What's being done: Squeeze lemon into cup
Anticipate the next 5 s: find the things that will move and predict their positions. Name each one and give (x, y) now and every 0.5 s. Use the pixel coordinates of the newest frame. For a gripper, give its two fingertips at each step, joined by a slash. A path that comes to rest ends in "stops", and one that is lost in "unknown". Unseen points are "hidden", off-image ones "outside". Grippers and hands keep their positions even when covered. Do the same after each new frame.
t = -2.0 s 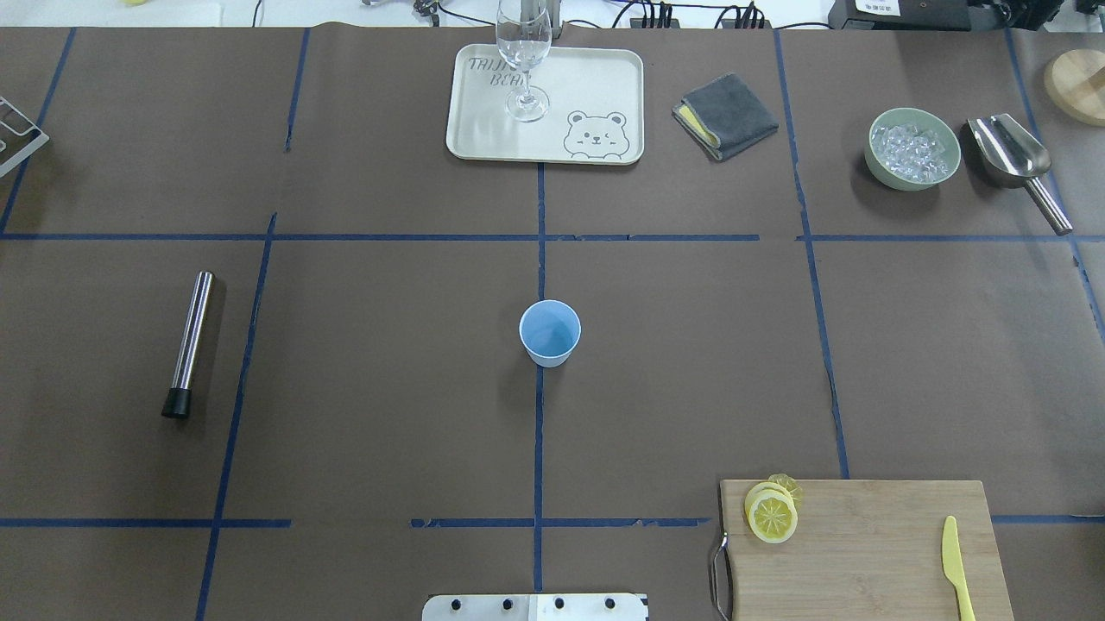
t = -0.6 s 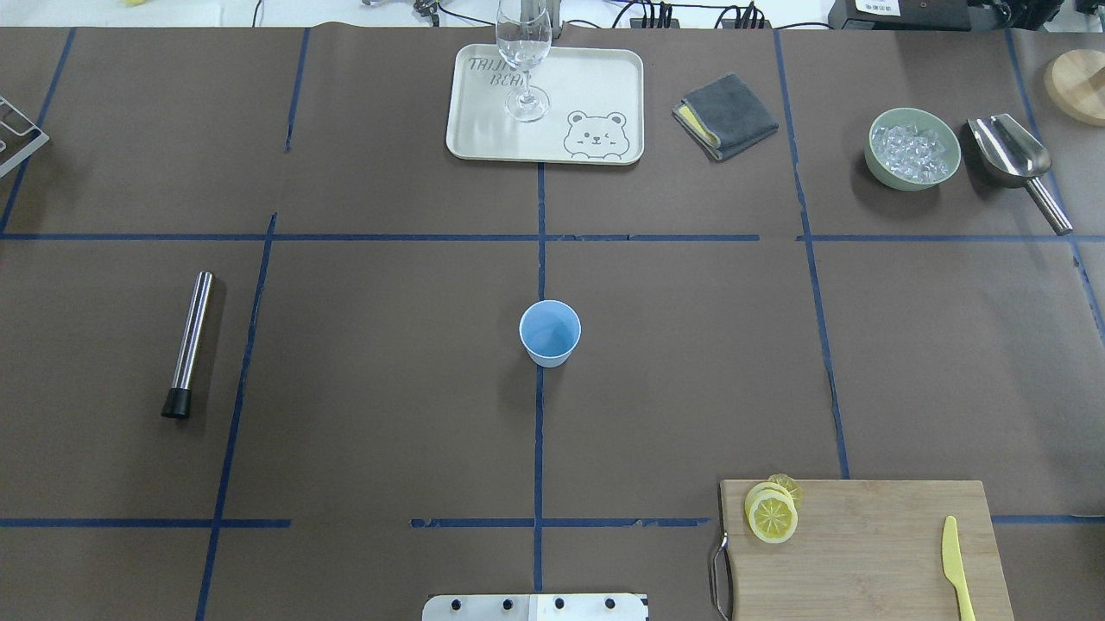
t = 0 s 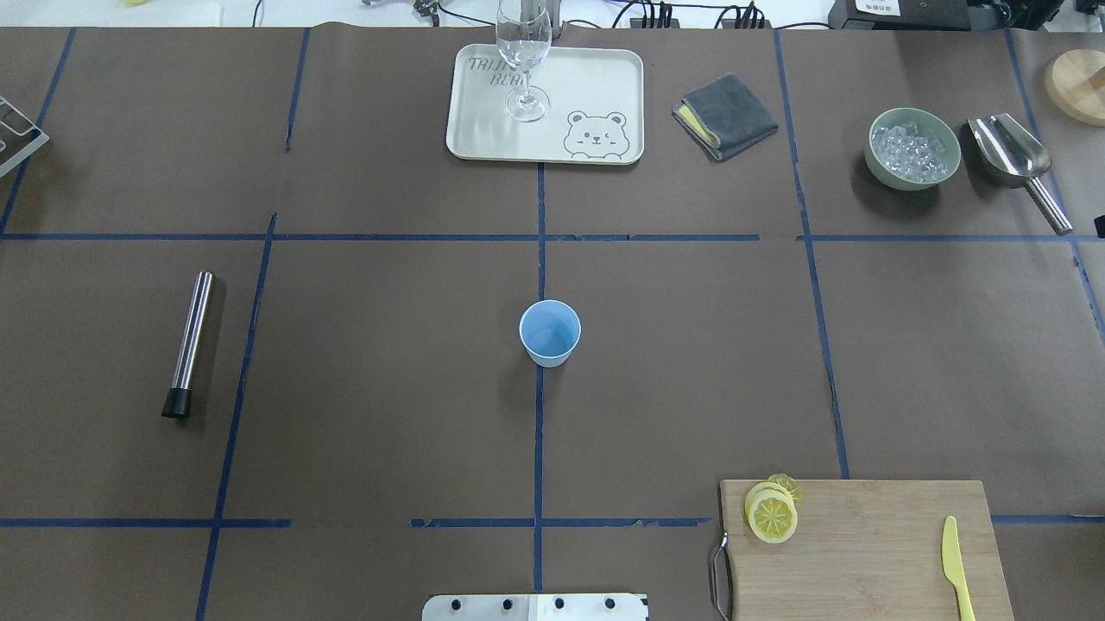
robot's left gripper: outside outside/(64, 195) (6, 193)/(75, 188) stops
robot's right gripper: (1091, 233)/outside (973, 279)/(1042, 285) (846, 372)/(914, 377) (773, 466)/(842, 462) (735, 496)/(804, 487) (722, 497)/(791, 488) (733, 502)/(802, 493) (731, 517)/(800, 510) (732, 520)/(801, 513) stops

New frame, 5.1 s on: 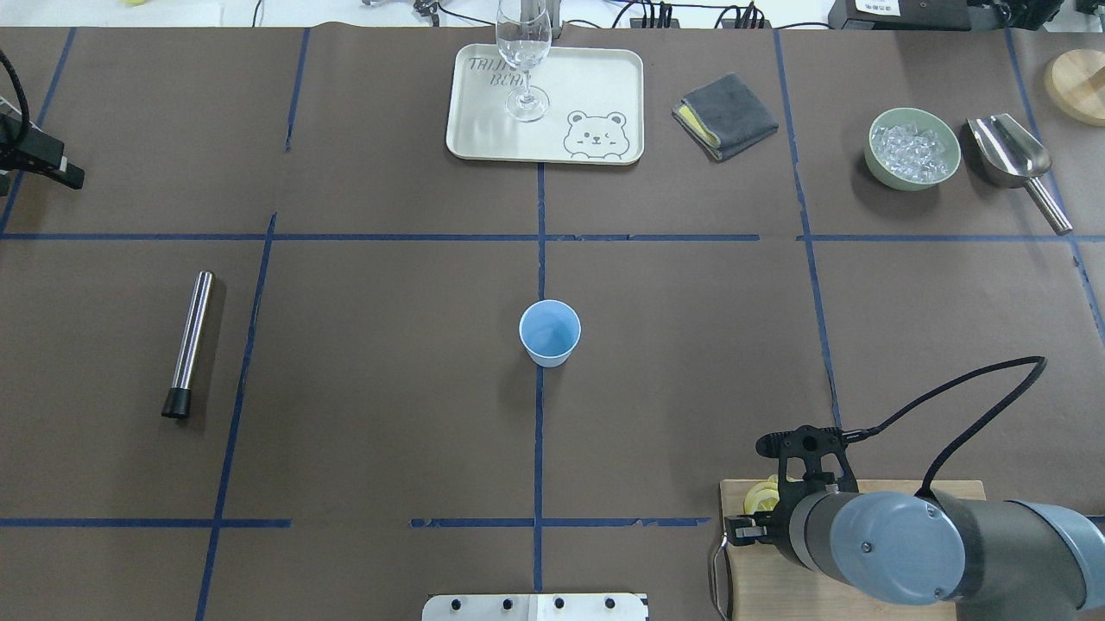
lemon slice: (770, 511) (771, 511) (777, 511) (783, 503) (765, 458) (703, 400) (605, 339) (552, 311) (547, 312) (550, 321) (550, 334)
robot's left gripper: (9, 186)/(78, 181) (9, 186)/(78, 181) (9, 185)/(78, 180) (9, 186)/(78, 181) (9, 187)/(79, 181) (11, 188)/(80, 182) (15, 188)/(83, 183) (18, 186)/(86, 181) (19, 185)/(86, 179) (21, 184)/(88, 178) (34, 182)/(100, 177)
robot's right gripper: (740, 524)/(794, 518) (745, 522)/(787, 518) (751, 521)/(779, 518) (766, 522)/(795, 519) (766, 478)/(797, 478) (686, 398)/(718, 401) (590, 329)/(621, 334) (547, 308)/(578, 313) (536, 309)/(567, 313) (527, 314)/(576, 321) (525, 307)/(595, 317)

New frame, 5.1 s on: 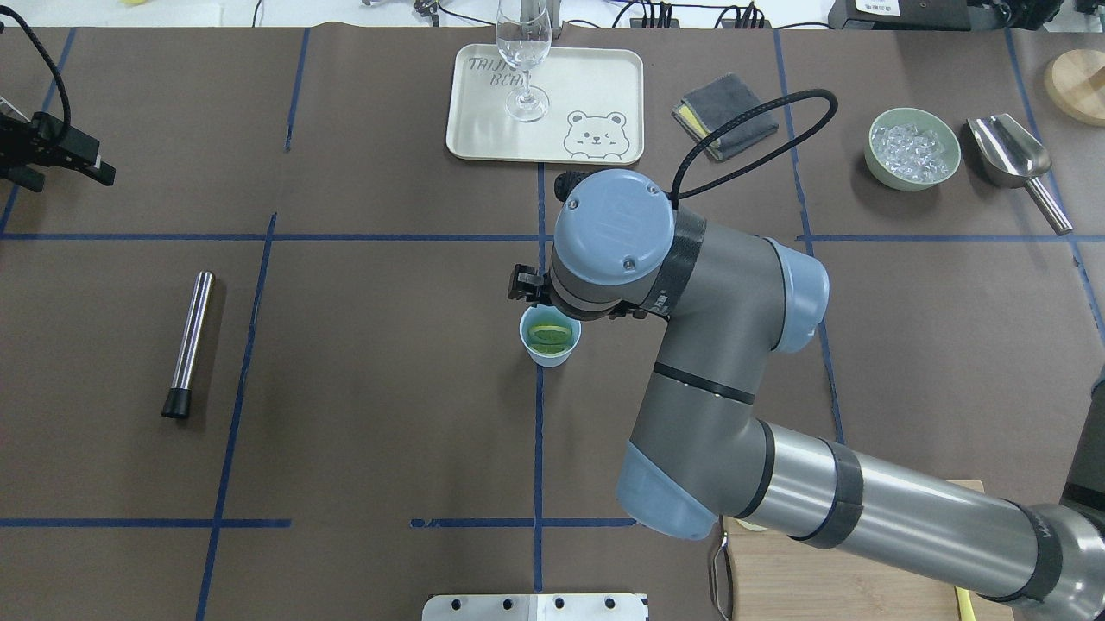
steel muddler with black tip: (190, 345) (190, 345) (190, 345) (190, 345) (190, 345) (190, 345) (190, 344) (190, 342) (191, 337) (226, 256) (300, 199)
robot's left gripper: (43, 184)/(109, 179) (58, 217)/(131, 214) (74, 240)/(152, 249) (131, 291)/(197, 299) (153, 318)/(214, 328) (159, 323)/(219, 333) (166, 326)/(220, 333) (189, 333)/(208, 336) (188, 327)/(207, 329) (213, 250)/(234, 256) (299, 182)/(321, 189)
robot's right gripper: (540, 300)/(611, 310) (658, 254)/(733, 258) (823, 227)/(898, 222) (984, 215)/(1055, 208) (1027, 202)/(1098, 198) (1037, 193)/outside (1038, 187)/outside (1038, 186)/outside (1038, 185)/outside (1044, 184)/outside (1062, 189)/outside

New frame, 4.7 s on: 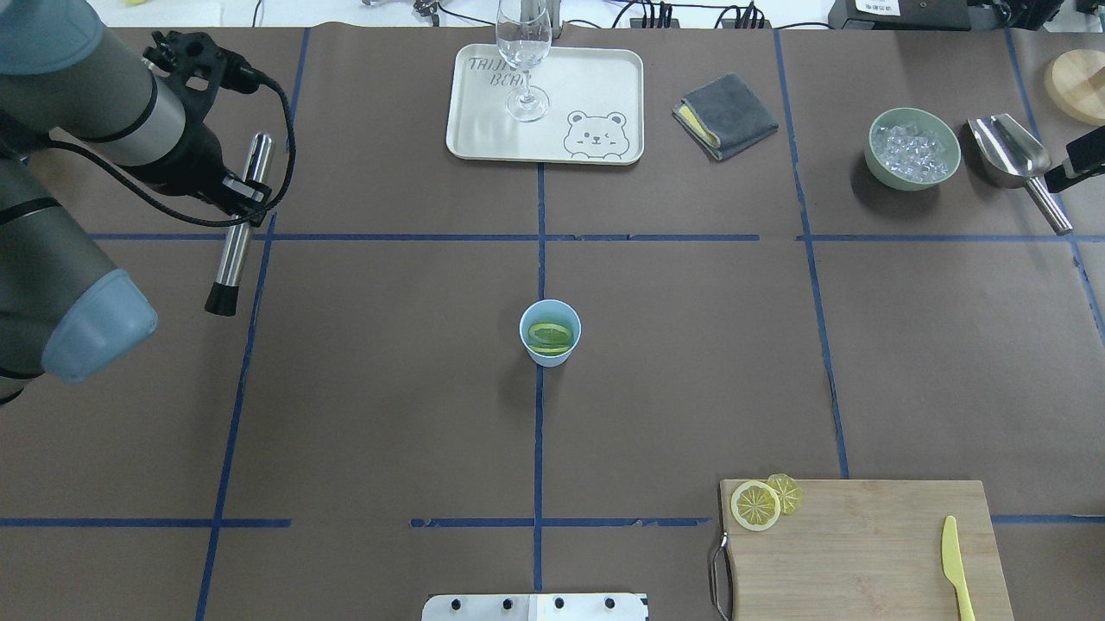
steel muddler with black tip: (240, 224) (338, 183) (406, 191) (446, 248) (493, 274) (533, 277) (538, 272) (541, 268) (545, 272) (549, 276) (549, 283)
robot's left gripper: (237, 214)/(258, 222) (344, 170)/(365, 176) (393, 167)/(413, 174) (450, 253)/(472, 259) (485, 266)/(509, 271) (523, 268)/(547, 276) (525, 262)/(548, 271) (530, 250)/(553, 259) (533, 255)/(555, 263) (539, 259)/(561, 268) (540, 268)/(561, 277)
robot's right gripper: (1048, 186)/outside (1078, 192)/outside (1102, 198)/outside outside outside outside outside outside outside outside outside

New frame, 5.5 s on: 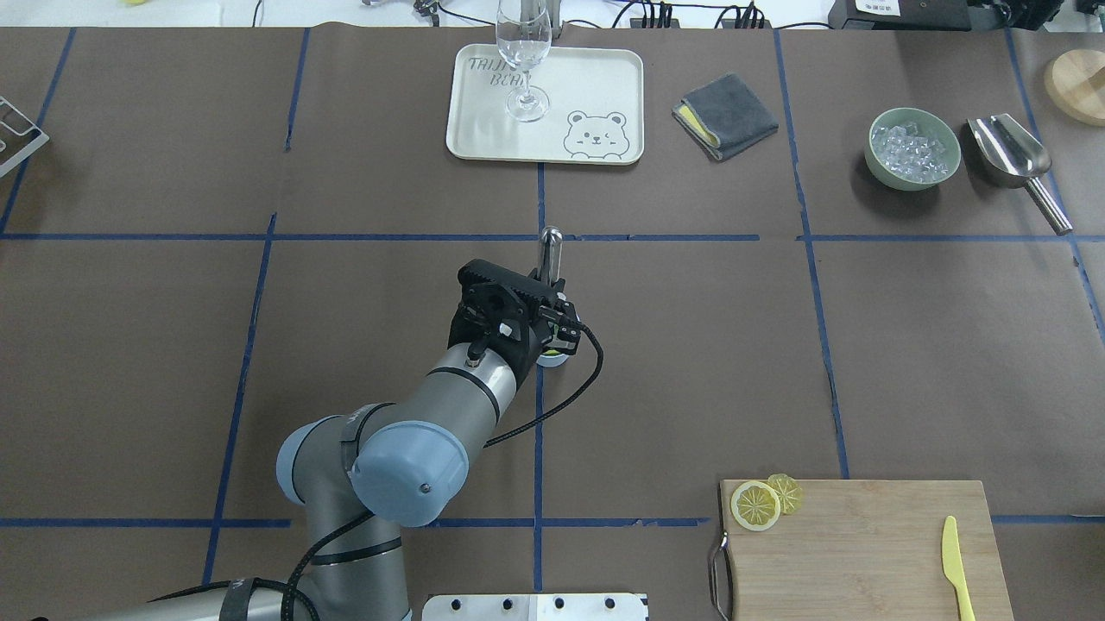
steel muddler with black tip: (549, 291) (555, 295) (540, 244) (479, 186) (336, 181) (223, 218) (127, 260) (109, 306) (111, 312) (119, 315) (128, 319)
robot's left gripper: (539, 276)/(559, 284) (545, 282)/(565, 291) (539, 231)/(561, 241) (476, 168)/(497, 179) (331, 165)/(352, 171) (215, 205)/(239, 208) (121, 245)/(146, 251) (103, 295)/(126, 298) (103, 300)/(124, 302) (113, 298)/(134, 299) (103, 299)/(140, 302)

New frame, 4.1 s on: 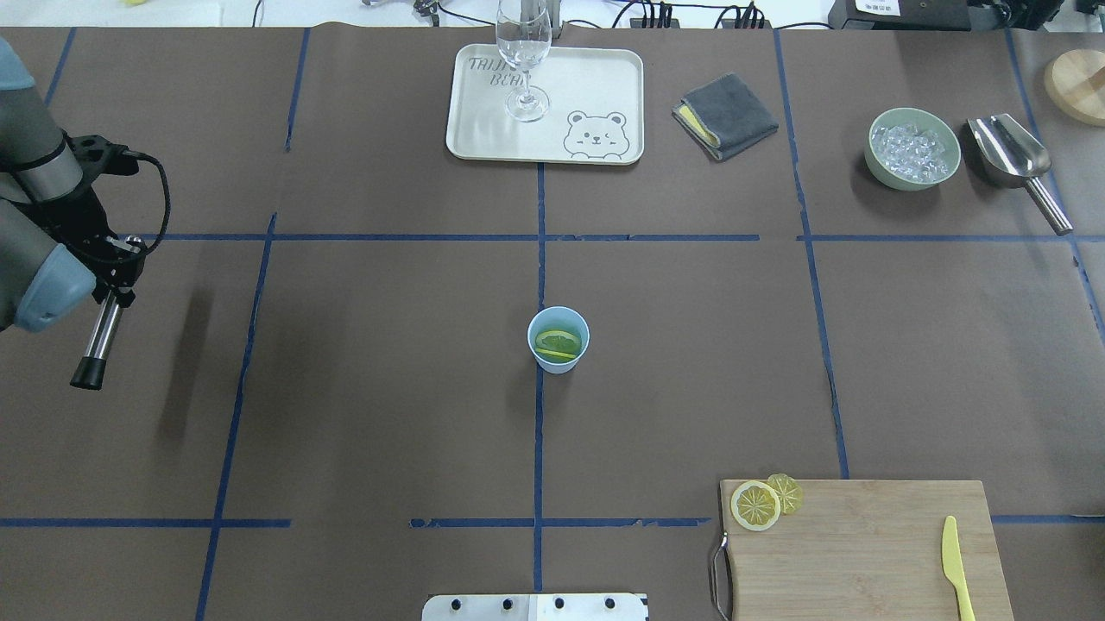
steel muddler with black tip: (112, 312) (121, 316) (130, 320) stops
robot's left gripper: (106, 300)/(127, 302) (113, 298)/(134, 300) (95, 297)/(145, 302) (83, 272)/(149, 278) outside/(51, 176) outside outside stops

